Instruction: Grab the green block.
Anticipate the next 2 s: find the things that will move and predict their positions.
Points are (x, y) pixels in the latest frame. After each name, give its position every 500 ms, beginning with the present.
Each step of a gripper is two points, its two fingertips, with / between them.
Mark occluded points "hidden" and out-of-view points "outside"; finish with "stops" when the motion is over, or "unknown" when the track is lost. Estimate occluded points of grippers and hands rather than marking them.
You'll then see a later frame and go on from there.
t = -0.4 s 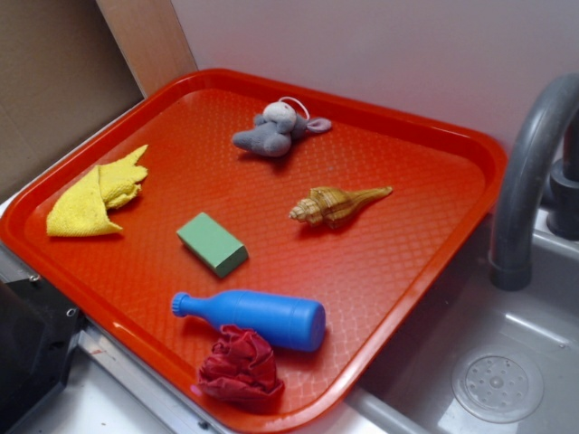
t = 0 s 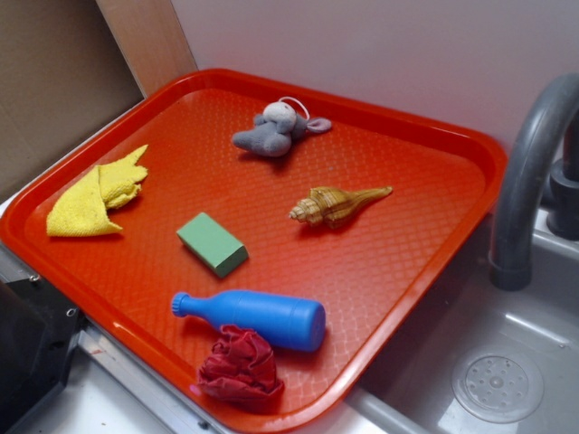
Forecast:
robot gripper: outside outside (123, 127)/(215, 94) (142, 186)/(230, 154) (161, 246)/(245, 214)

